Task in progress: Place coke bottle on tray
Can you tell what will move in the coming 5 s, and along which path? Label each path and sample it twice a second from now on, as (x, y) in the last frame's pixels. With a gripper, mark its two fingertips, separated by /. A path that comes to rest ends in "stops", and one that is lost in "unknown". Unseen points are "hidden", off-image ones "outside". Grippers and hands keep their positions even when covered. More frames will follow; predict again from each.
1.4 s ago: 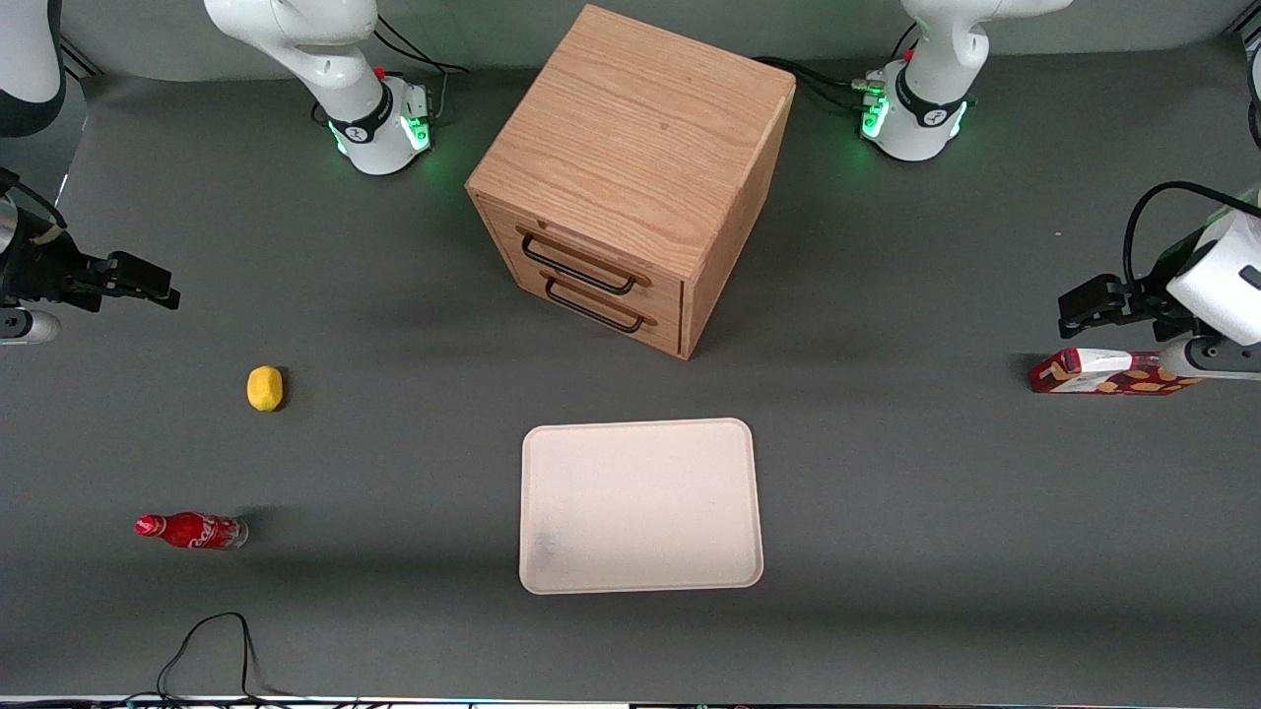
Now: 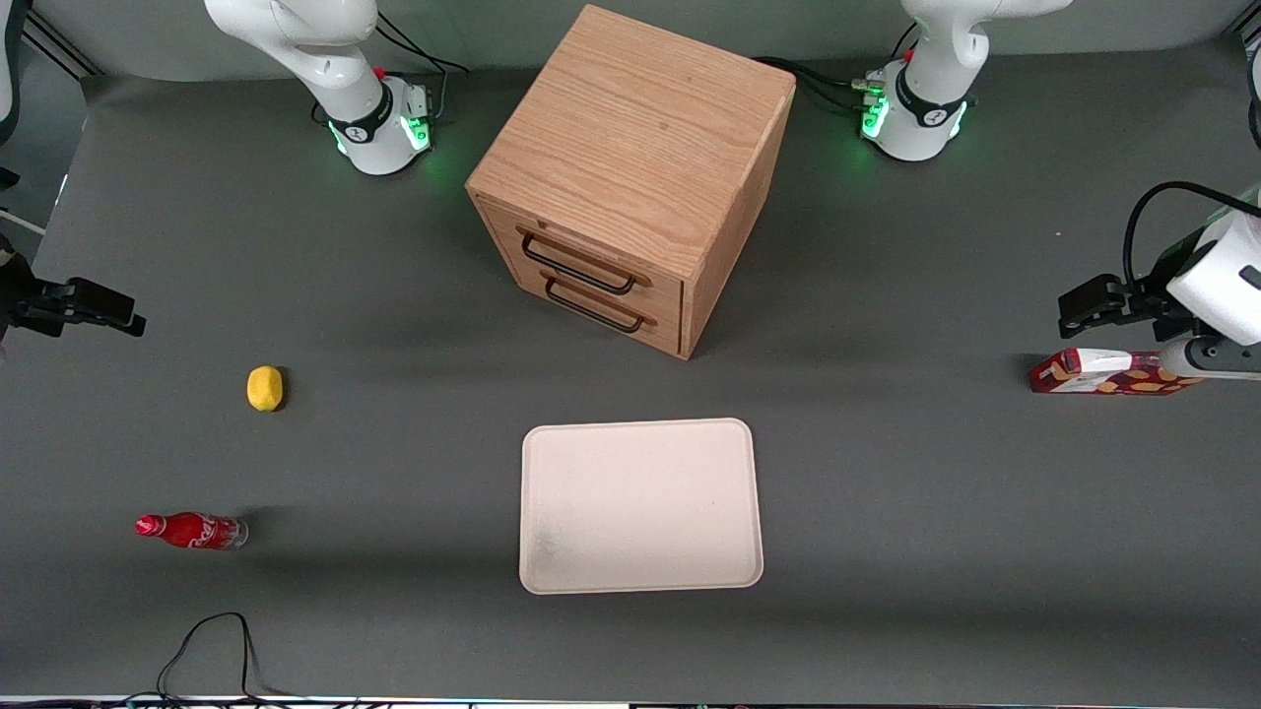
red coke bottle: (195, 530) (195, 530) (195, 530) (195, 530) (195, 530) (195, 530) (195, 530) (195, 530) (195, 530) (195, 530) (176, 501)
gripper: (68, 330)/(142, 330) outside/(67, 362) outside/(39, 412) (46, 489)/(117, 478) (92, 514)/(159, 502) (106, 521)/(168, 507) (110, 535)/(174, 520) (125, 541)/(186, 526) (144, 538)/(176, 530) (150, 537)/(171, 532) (136, 515)/(157, 510)

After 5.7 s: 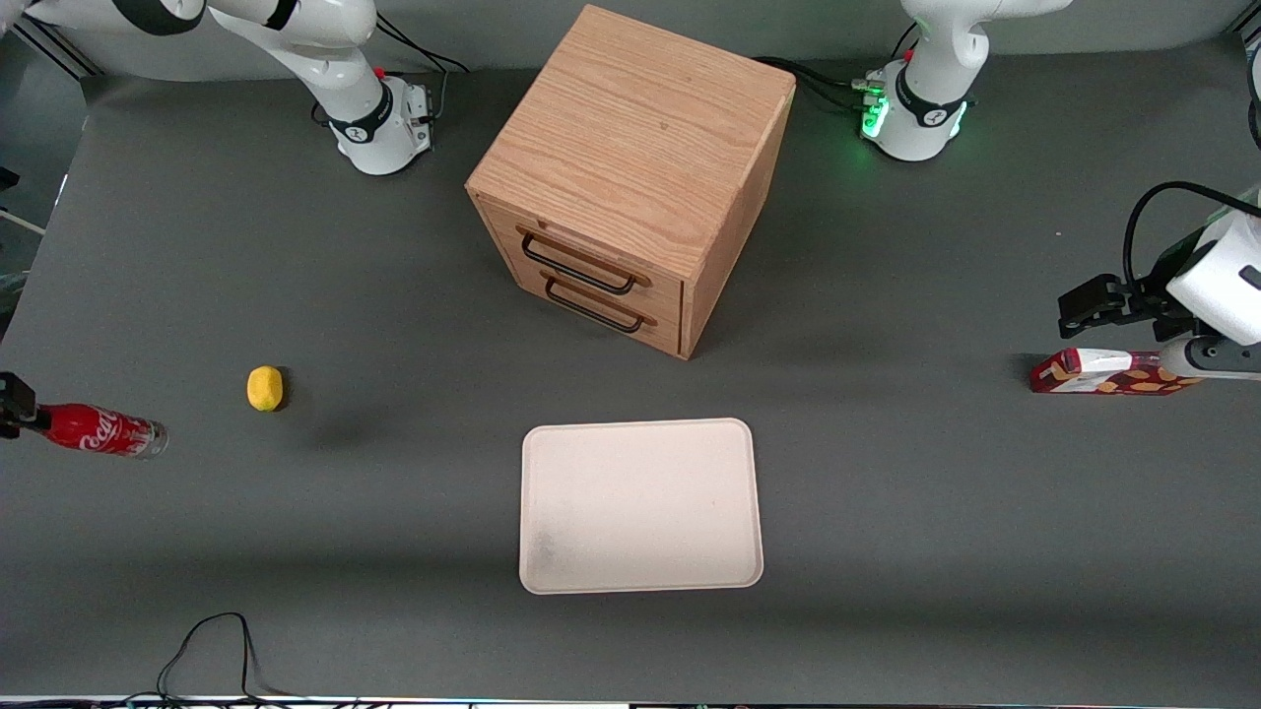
red coke bottle: (93, 427) (167, 439) (342, 500) (471, 534) (522, 533) (534, 538) (544, 542) stops
gripper: (25, 432)/(52, 425) (97, 439)/(123, 430) (303, 507)/(326, 496) (434, 534)/(455, 523) (488, 534)/(506, 522) (499, 537)/(517, 526) (515, 537)/(533, 525) (499, 545)/(545, 517) (491, 547)/(546, 513) (431, 514)/(493, 484) (269, 431)/(334, 419)

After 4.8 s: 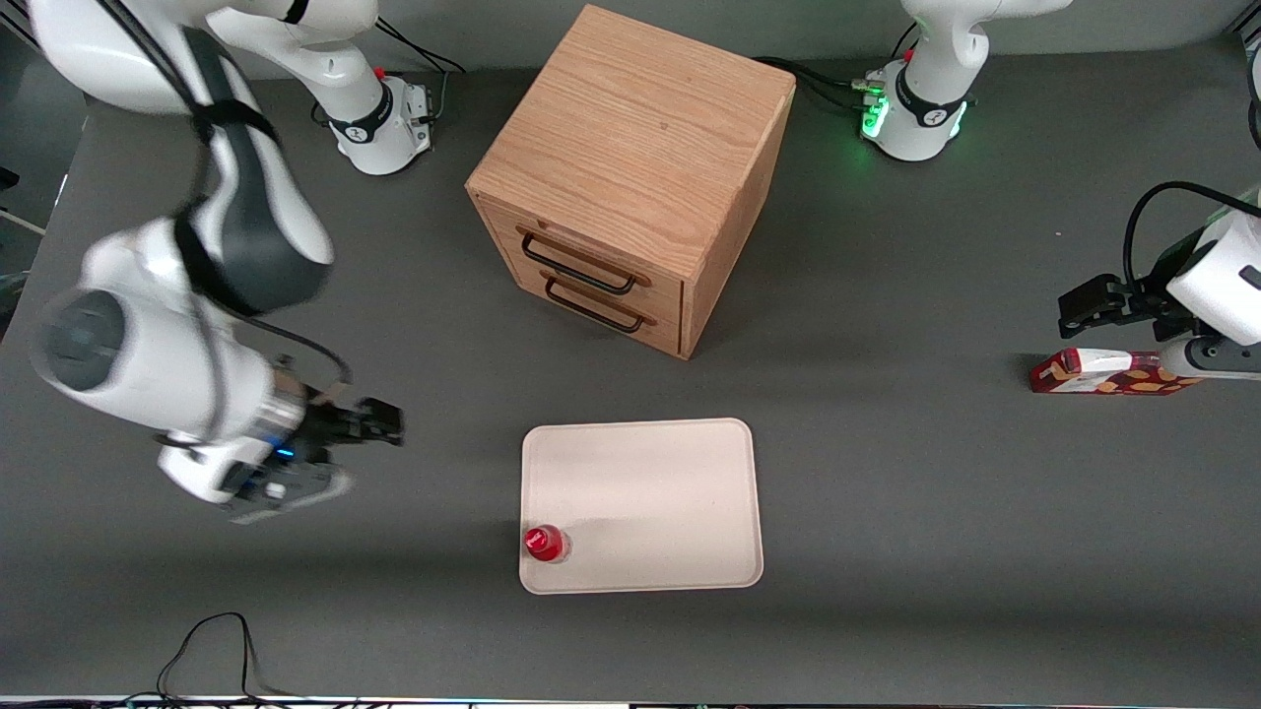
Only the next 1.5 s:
gripper: (336, 461)/(401, 441) (153, 353)/(215, 355) (104, 323)/(167, 327) (150, 308)/(219, 305)

